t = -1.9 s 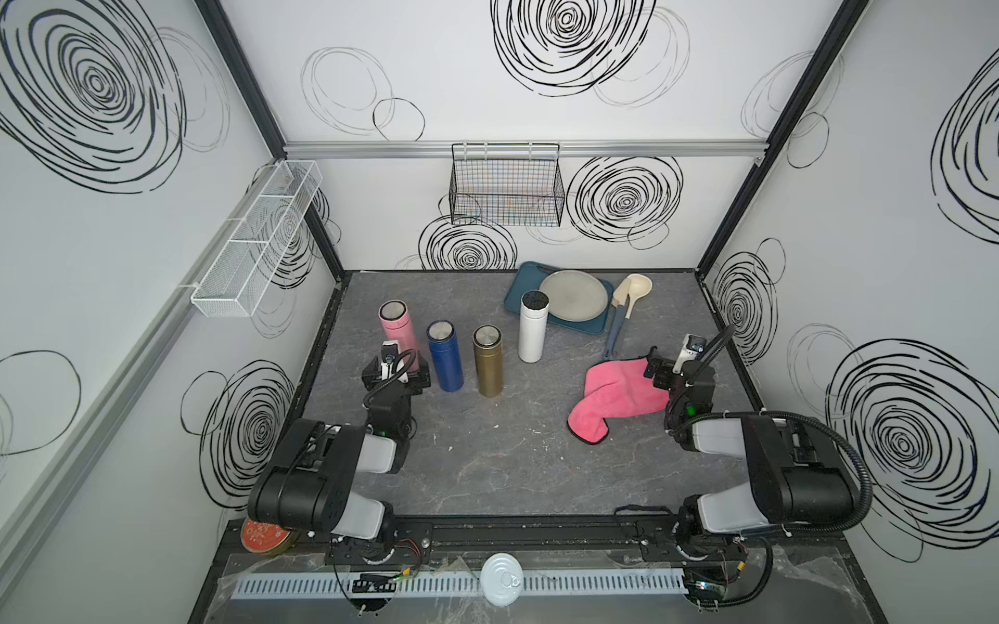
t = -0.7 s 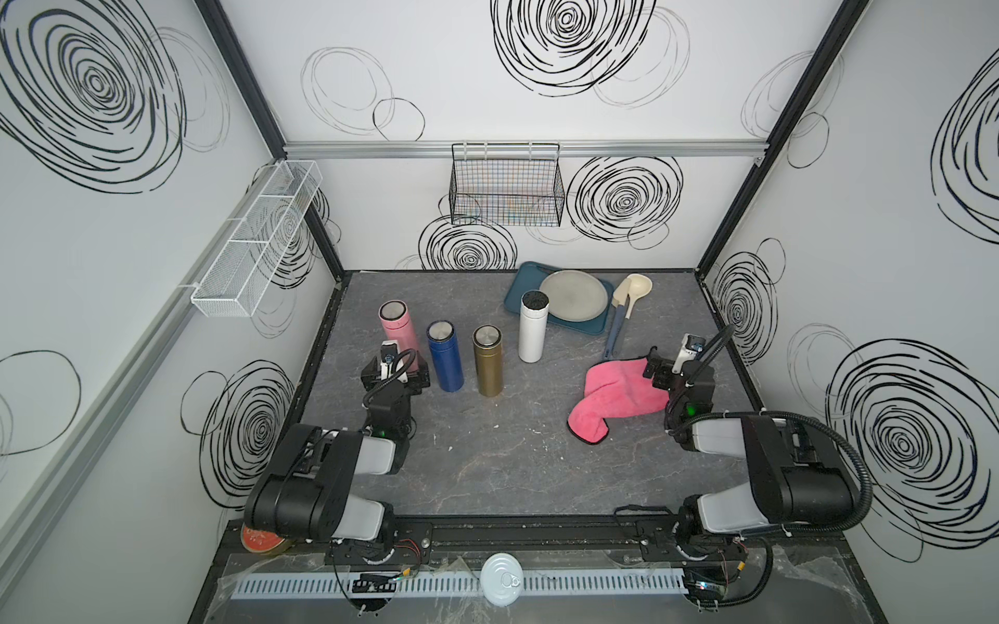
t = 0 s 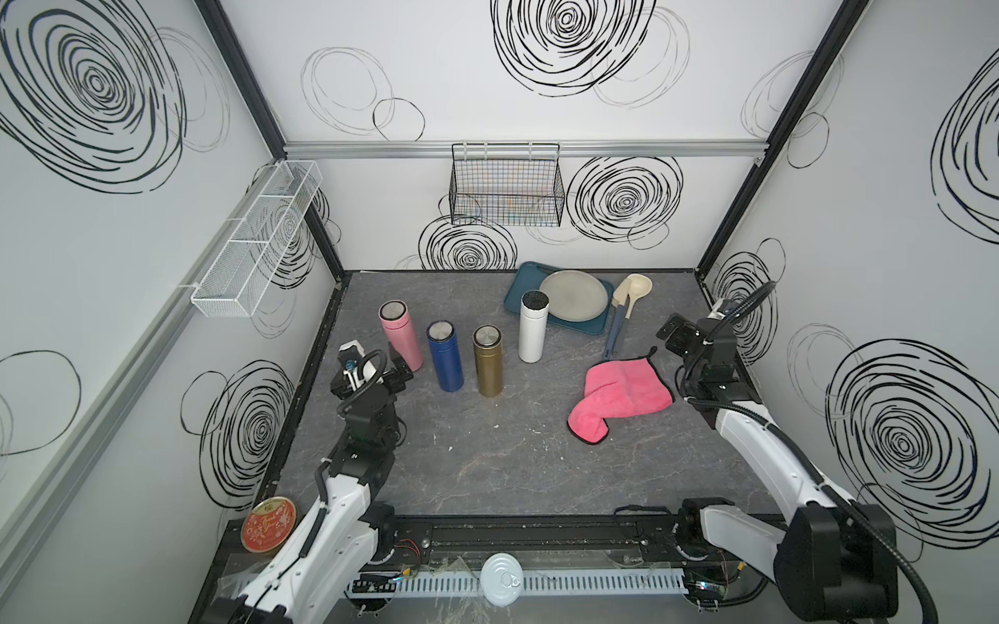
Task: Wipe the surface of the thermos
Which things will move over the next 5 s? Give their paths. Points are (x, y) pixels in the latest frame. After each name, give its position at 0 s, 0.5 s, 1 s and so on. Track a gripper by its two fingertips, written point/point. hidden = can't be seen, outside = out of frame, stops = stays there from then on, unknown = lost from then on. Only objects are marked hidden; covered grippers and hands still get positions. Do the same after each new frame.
pink cloth: (618, 396) (618, 396) (618, 396) (618, 396) (613, 394) (605, 393) (582, 382) (588, 382) (591, 381) (599, 380) (611, 382)
robot's left gripper: (347, 362)/(390, 345) (348, 400)/(383, 377) (367, 383)/(405, 367) (369, 383)/(407, 367) (369, 383)/(408, 367) (371, 385)/(410, 369) (391, 365)/(431, 357) (463, 364)/(508, 380) (447, 351)/(491, 359) (463, 354)/(505, 363) (467, 345)/(507, 353)
robot's right gripper: (672, 315)/(710, 336) (659, 341)/(690, 364) (605, 375)/(640, 388) (590, 389)/(626, 399) (577, 390)/(610, 395) (598, 398)/(601, 399) (577, 365)/(580, 367) (590, 369)/(593, 370) (591, 369)/(595, 370) (595, 365)/(598, 367) (625, 374)/(628, 376)

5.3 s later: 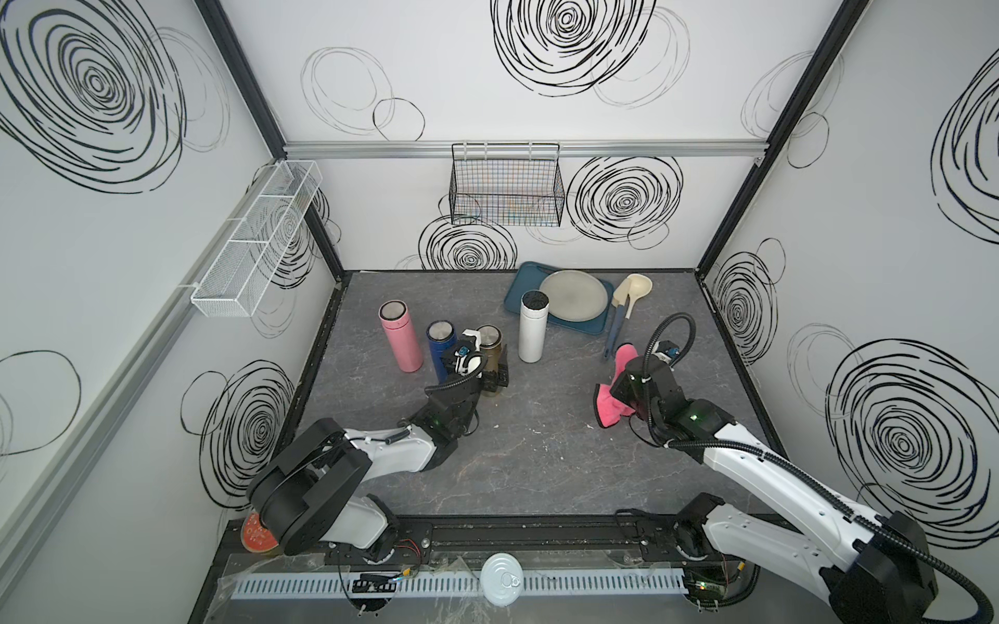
gold thermos: (489, 360) (489, 360) (489, 360) (490, 360) (492, 360) (495, 368) (495, 389) (495, 413) (497, 415) stops
pink cloth: (618, 385) (615, 388) (617, 387) (619, 386) (614, 370) (584, 379) (555, 404) (526, 431) (526, 437) (526, 444) (527, 452)
robot's left gripper: (466, 339)/(506, 346) (471, 335)/(509, 343) (474, 330)/(506, 336) (480, 324)/(506, 330) (479, 324)/(506, 329) (481, 318)/(507, 324) (496, 351)/(524, 363) (483, 365)/(510, 379) (487, 370)/(513, 385) stops
robot's right gripper: (622, 376)/(624, 378) (618, 379)/(621, 380) (618, 379)/(621, 380) (620, 377)/(623, 379) (614, 355)/(616, 357) (582, 365)/(585, 366) (534, 389)/(536, 388) (518, 420)/(520, 418) (510, 437)/(513, 435) stops

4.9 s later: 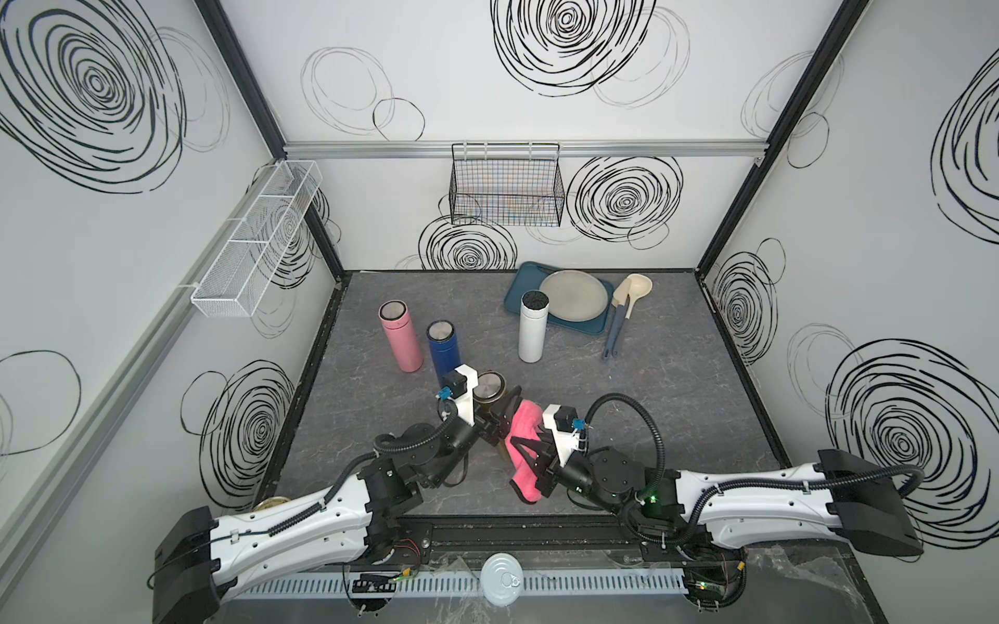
gold thermos: (501, 418) (504, 420) (509, 418) (510, 418) (514, 418) (517, 417) (528, 419) (537, 424) (533, 430) stops
pink cloth: (526, 449) (529, 460) (531, 459) (531, 453) (536, 451) (540, 451) (554, 436) (566, 430) (561, 437) (557, 427) (557, 427)
robot's left gripper: (493, 372)/(519, 387) (496, 374)/(522, 389) (501, 372)/(527, 387) (504, 372)/(530, 387) (506, 372)/(532, 387) (507, 373)/(533, 389) (523, 372)/(547, 391) (538, 379)/(558, 405) (532, 391)/(551, 420) (531, 388)/(549, 419) (532, 396)/(549, 429)
robot's right gripper: (512, 440)/(514, 437) (516, 452)/(518, 449) (515, 446)/(518, 443) (515, 440)/(517, 437) (526, 446)/(528, 444) (525, 446)/(528, 444) (545, 421)/(547, 419) (555, 416)/(556, 414) (552, 424)/(553, 422) (548, 424)/(549, 423) (549, 410)/(550, 407)

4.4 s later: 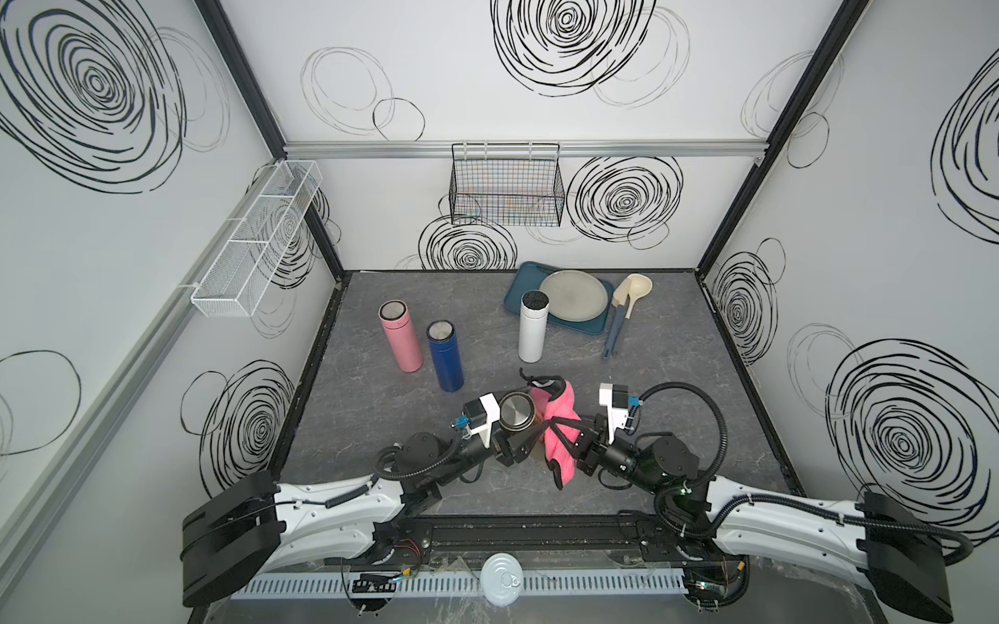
robot's left gripper: (531, 388)/(549, 419) (531, 395)/(548, 428) (537, 403)/(552, 437) (540, 405)/(553, 441) (545, 412)/(555, 449) (543, 408)/(554, 445) (542, 407)/(553, 444) (539, 407)/(551, 445) (541, 407)/(552, 445) (543, 409)/(554, 448) (550, 410)/(559, 449)

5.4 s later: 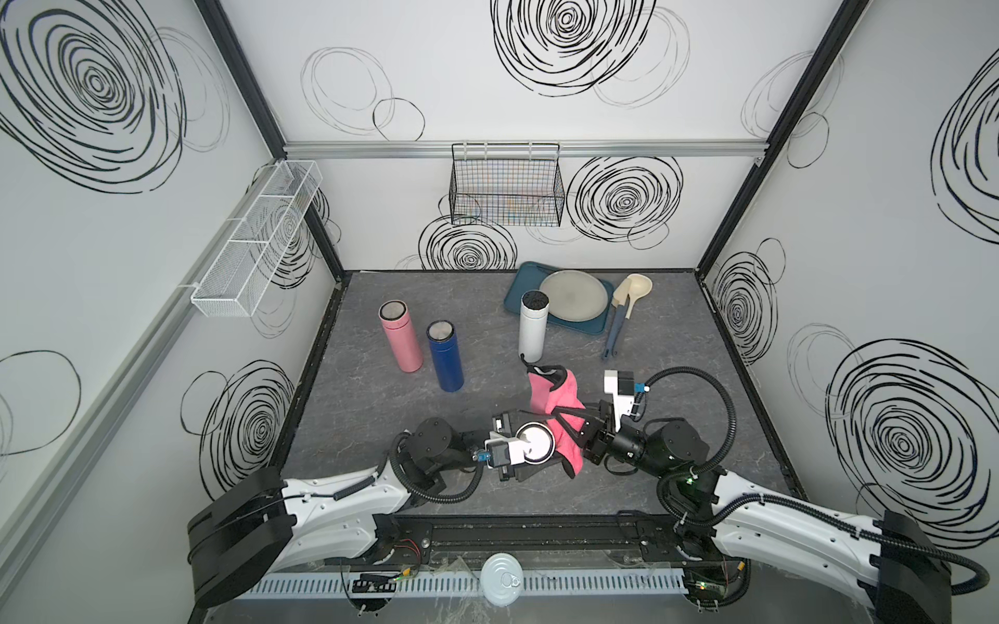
pink cloth: (559, 415) (558, 415) (558, 418) (558, 425) (551, 423) (542, 418) (536, 416) (529, 411) (528, 414) (528, 418) (537, 420)
robot's left gripper: (554, 416)/(561, 455) (558, 424)/(560, 463) (559, 433)/(554, 470) (560, 440)/(552, 475) (559, 443)/(550, 478) (557, 451)/(546, 485) (553, 452)/(538, 483) (557, 454)/(543, 484) (556, 455)/(542, 486) (555, 458)/(541, 489) (561, 454)/(550, 485)
robot's right gripper: (550, 411)/(551, 409) (549, 420)/(550, 418) (548, 424)/(549, 423) (546, 414)/(547, 413) (538, 419)/(539, 417) (530, 422)/(531, 420) (523, 418)/(523, 416) (511, 411)/(512, 409) (514, 413)/(515, 411) (524, 418)/(524, 417) (513, 411)/(513, 409)

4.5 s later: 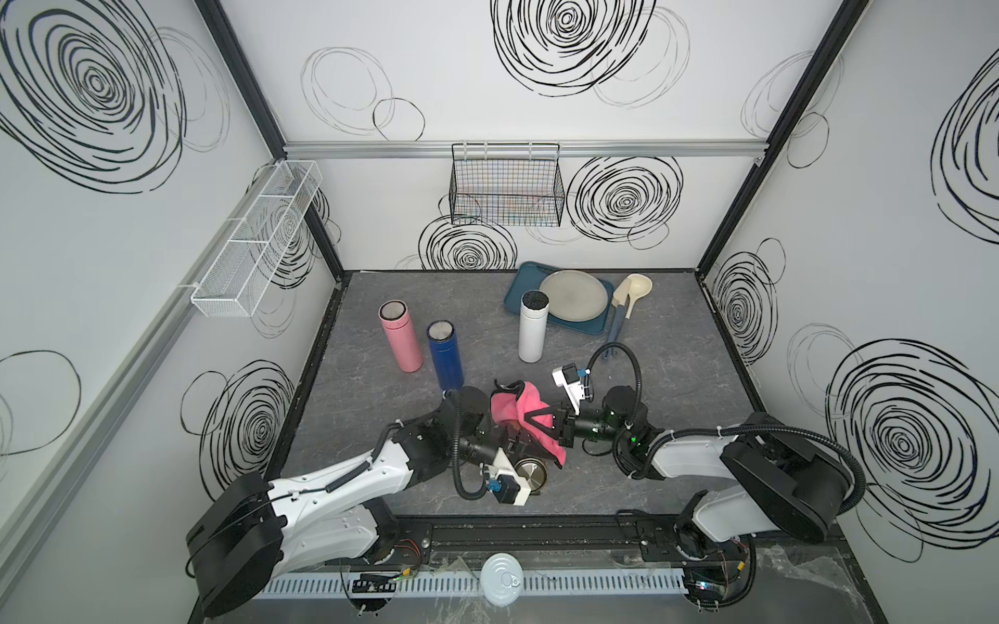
gold thermos: (520, 449) (521, 436) (522, 423) (523, 410) (518, 406) (520, 400) stops
pink cloth: (528, 418) (538, 420) (548, 422) (559, 424) (547, 426) (542, 433) (541, 444) stops
robot's left gripper: (555, 459)/(540, 489) (560, 453)/(549, 485) (554, 415)/(561, 452) (524, 373)/(546, 400) (516, 355)/(542, 371) (514, 352)/(542, 363) (507, 358)/(538, 363) (501, 352)/(533, 351) (502, 352)/(533, 349) (485, 355)/(515, 345) (483, 351)/(514, 339)
robot's right gripper: (524, 419)/(525, 417) (514, 410)/(514, 408) (533, 399)/(534, 397) (548, 415)/(549, 413) (531, 409)/(533, 406) (524, 421)/(526, 418) (527, 435)/(529, 433) (515, 419)/(518, 416) (511, 417)/(514, 414) (523, 432)/(525, 428) (510, 423)/(512, 420)

